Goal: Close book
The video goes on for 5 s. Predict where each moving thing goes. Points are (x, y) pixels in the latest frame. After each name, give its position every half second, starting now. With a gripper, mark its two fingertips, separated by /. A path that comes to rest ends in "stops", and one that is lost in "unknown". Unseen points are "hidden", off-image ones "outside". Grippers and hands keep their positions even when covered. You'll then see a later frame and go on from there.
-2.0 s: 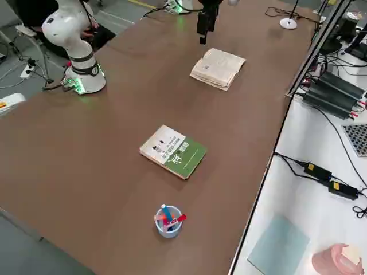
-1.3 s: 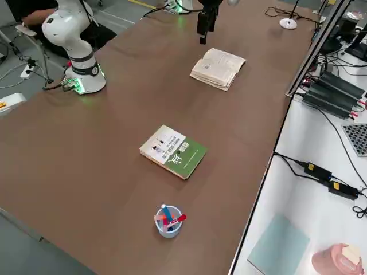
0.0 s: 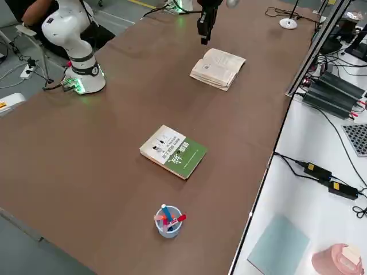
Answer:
left gripper: (204, 44)/(208, 40) (204, 43)/(207, 40) (204, 42)/(206, 40) (204, 41)/(205, 40) (205, 45)/(206, 44) (206, 49)/(207, 48) (209, 52)/(210, 51) (211, 56)/(212, 55) (212, 60)/(213, 59) (212, 65)/(214, 64) (212, 68)/(213, 67)

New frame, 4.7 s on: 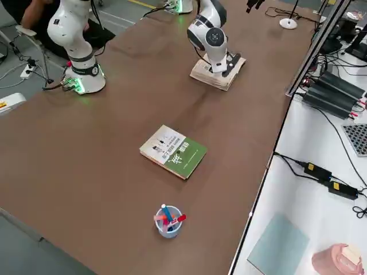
left gripper: (212, 67)/(213, 66) (211, 69)/(212, 68) (210, 72)/(211, 71) (209, 74)/(210, 73) (209, 73)/(210, 71) (209, 72)/(210, 71) (208, 73)/(209, 72) (208, 74)/(209, 73) stops
right gripper: (248, 13)/(257, 9) (246, 15)/(256, 11) (245, 18)/(255, 14) (244, 20)/(254, 16) (243, 22)/(253, 18) (242, 24)/(252, 20) (242, 25)/(252, 21) (242, 26)/(252, 23) (241, 27)/(251, 24) (241, 29)/(251, 26) (241, 30)/(252, 29)

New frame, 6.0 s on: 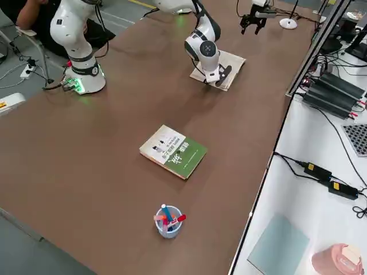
right gripper: (243, 34)/(256, 34) (240, 38)/(253, 39) (236, 43)/(249, 44) (231, 48)/(245, 50) (229, 51)/(243, 54) (230, 52)/(244, 56) (231, 53)/(245, 57) (233, 54)/(247, 58) (235, 56)/(248, 59) (235, 56)/(248, 59) (234, 58)/(246, 61)

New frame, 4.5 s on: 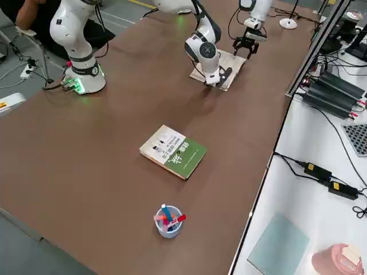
right gripper: (235, 56)/(248, 59) (234, 58)/(246, 61) (234, 59)/(247, 63) (235, 59)/(248, 63) (236, 60)/(248, 65) (236, 61)/(248, 66) (235, 62)/(247, 67) (235, 63)/(245, 68) (233, 61)/(243, 67) (231, 59)/(241, 66) (231, 58)/(240, 65)

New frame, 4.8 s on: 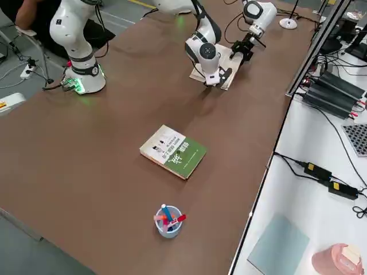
right gripper: (231, 58)/(240, 65) (231, 56)/(240, 63) (231, 54)/(240, 62) (231, 52)/(239, 60) (231, 50)/(239, 58) (230, 49)/(239, 56) (230, 48)/(240, 55) (230, 46)/(240, 54) (231, 45)/(241, 52) stops

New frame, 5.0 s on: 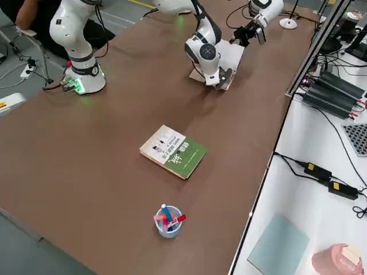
paperback book with white cover: (217, 64) (215, 69) (214, 73) stops
left gripper: (208, 77)/(209, 76) (208, 77)/(209, 76) (208, 77)/(209, 76) (208, 77)/(210, 76) (210, 77)/(211, 76) (211, 76)/(212, 75) (212, 81)/(213, 80) (214, 89)/(215, 88) (215, 96)/(216, 94) (216, 102)/(217, 100) (215, 106)/(217, 104)
right gripper: (231, 42)/(240, 49) (232, 41)/(239, 49) (233, 40)/(238, 49) (237, 34)/(242, 43) (242, 26)/(248, 34) (247, 18)/(254, 24) outside outside outside outside outside

